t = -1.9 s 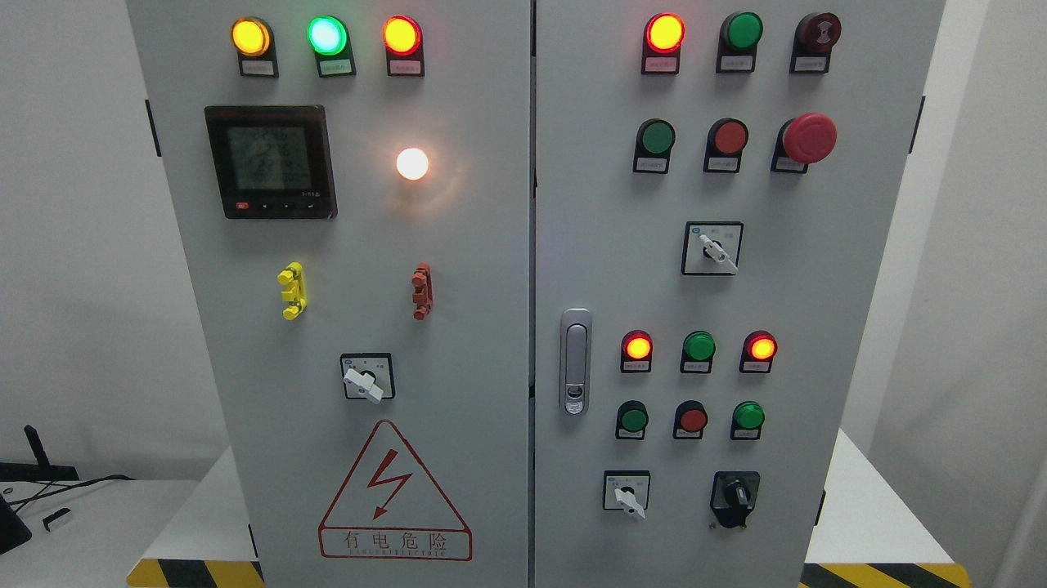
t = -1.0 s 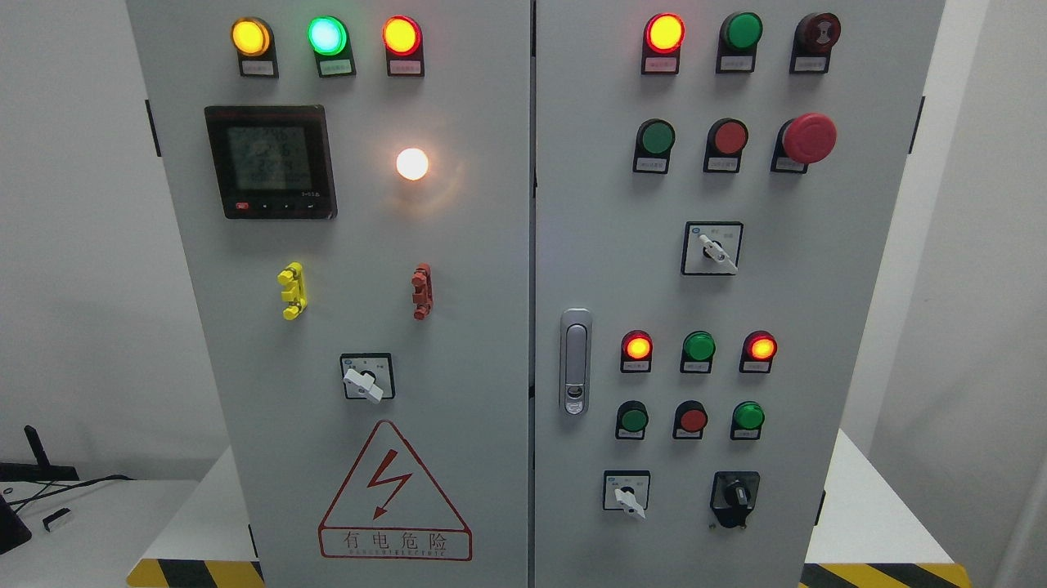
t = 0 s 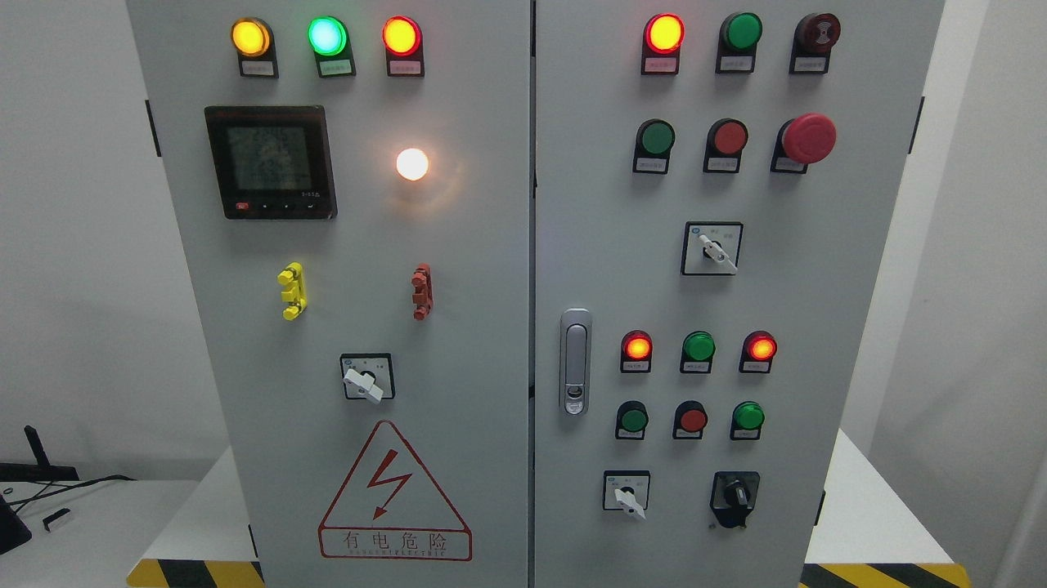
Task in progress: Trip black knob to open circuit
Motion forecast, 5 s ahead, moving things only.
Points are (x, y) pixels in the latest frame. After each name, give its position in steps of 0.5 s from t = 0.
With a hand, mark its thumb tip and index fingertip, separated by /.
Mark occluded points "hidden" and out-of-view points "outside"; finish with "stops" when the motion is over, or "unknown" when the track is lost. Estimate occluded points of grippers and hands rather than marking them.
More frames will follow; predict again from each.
right robot hand: outside outside outside outside outside outside outside outside (810, 586)/(843, 575) (791, 572)/(824, 560) (767, 553)/(800, 540)

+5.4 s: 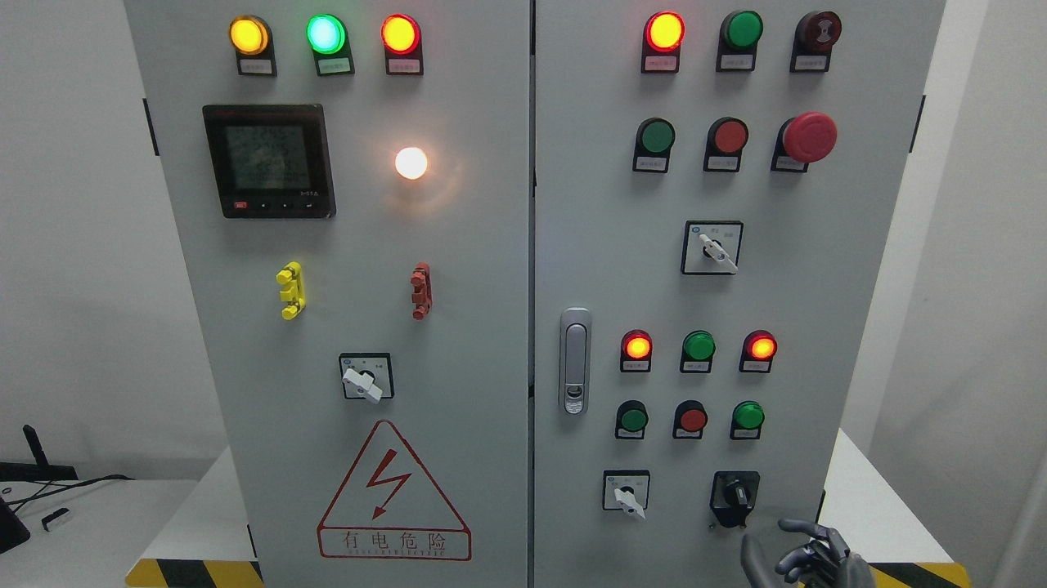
right robot hand: (748, 537)/(780, 524) (742, 530)/(771, 519) (737, 527)/(765, 518) (735, 519)/(763, 510) (733, 515)/(760, 505) (732, 514)/(758, 505) (730, 514)/(755, 505) stops

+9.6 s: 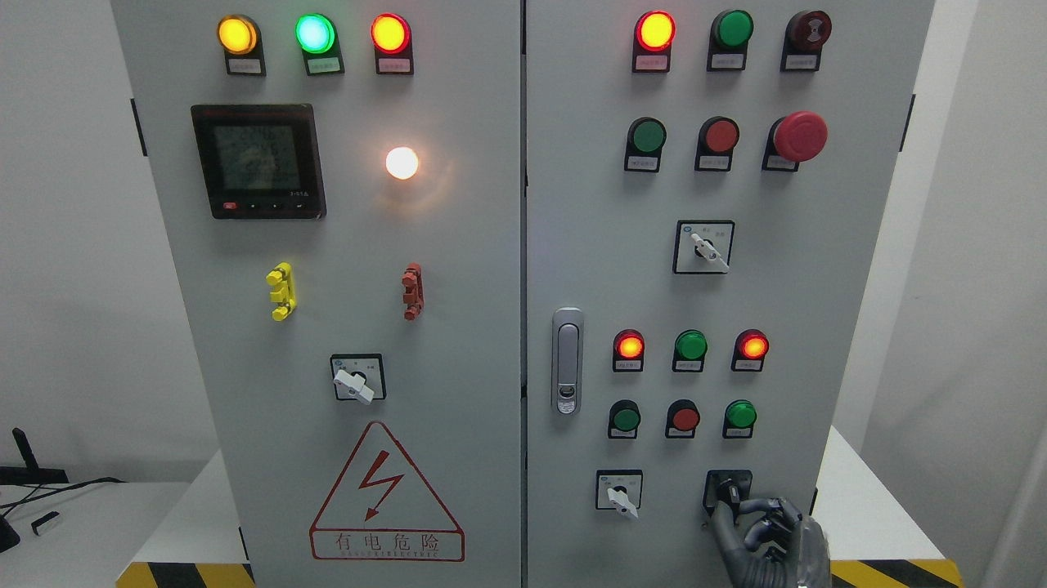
black rotary knob: (731, 495) (725, 493) (721, 493) (717, 492) stops
right robot hand: (721, 505)/(738, 506) (715, 505)/(731, 506) (712, 505)/(728, 506) (707, 504)/(723, 507) (701, 504)/(718, 509) (696, 505)/(714, 511) stops

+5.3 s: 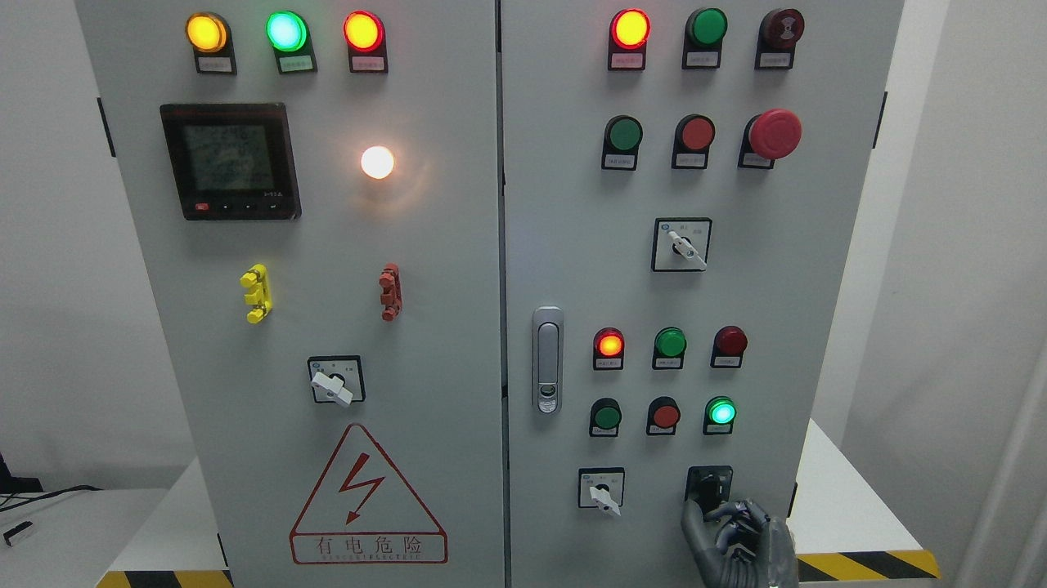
right robot hand: (690, 505)/(708, 514) (691, 504)/(712, 513) (692, 503)/(715, 511) (692, 503)/(716, 511) (693, 504)/(720, 508) (697, 502)/(723, 504) stops

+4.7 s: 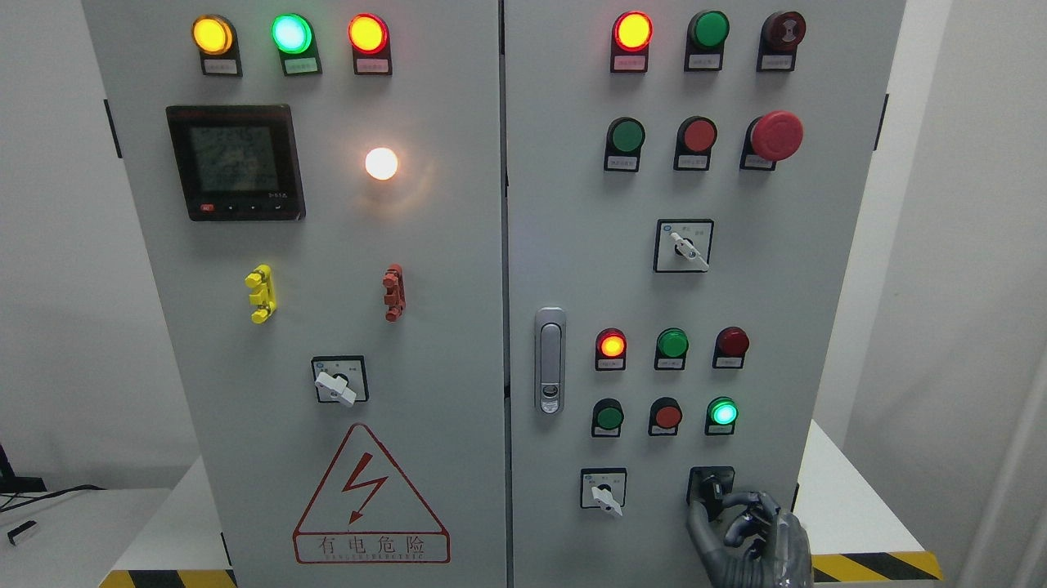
right robot hand: (695, 505)/(721, 500) (703, 508)/(730, 503) (712, 508)/(736, 500) (714, 507)/(737, 500) (716, 505)/(739, 499) (717, 505)/(740, 498) (718, 505)/(741, 498) (720, 506)/(741, 500) (715, 514)/(744, 505) (719, 545)/(752, 530) (721, 578)/(757, 562)

